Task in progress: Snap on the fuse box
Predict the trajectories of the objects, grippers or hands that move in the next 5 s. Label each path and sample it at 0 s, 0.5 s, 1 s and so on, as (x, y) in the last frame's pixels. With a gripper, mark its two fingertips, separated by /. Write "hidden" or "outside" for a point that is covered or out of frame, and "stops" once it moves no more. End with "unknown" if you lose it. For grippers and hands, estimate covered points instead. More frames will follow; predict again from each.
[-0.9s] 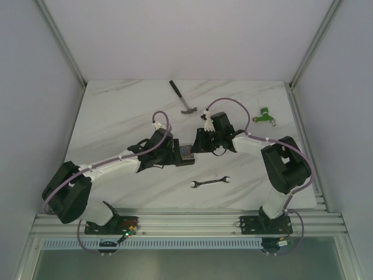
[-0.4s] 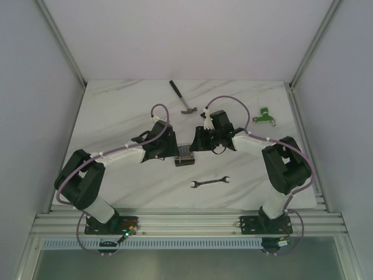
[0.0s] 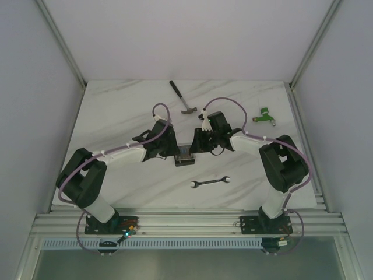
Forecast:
left gripper: (179, 155)/(176, 143) (178, 156)/(175, 146) (177, 157)/(175, 147) (177, 156)/(174, 146) (177, 153)/(174, 144) (178, 152)/(175, 143) (178, 161)/(175, 147) (177, 164)/(174, 148) (175, 159)/(173, 146) stops

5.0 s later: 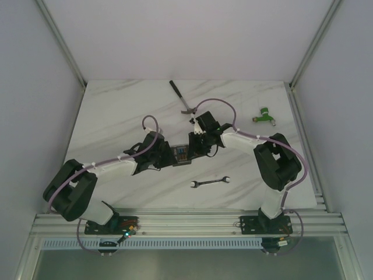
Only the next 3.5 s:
left gripper: (176, 163)/(171, 148) (173, 144)/(163, 126) (173, 150)/(168, 136) (174, 149)/(169, 142) (178, 155)/(171, 145) (164, 150)/(153, 131) (128, 151)/(113, 135) (125, 140)/(98, 139)
right gripper: (188, 159)/(189, 145) (189, 148)/(190, 127) (185, 148)/(188, 132) (186, 149)/(188, 135) (186, 148)/(186, 132) (209, 139)/(209, 118) (246, 133)/(274, 135) (253, 132)/(286, 138)

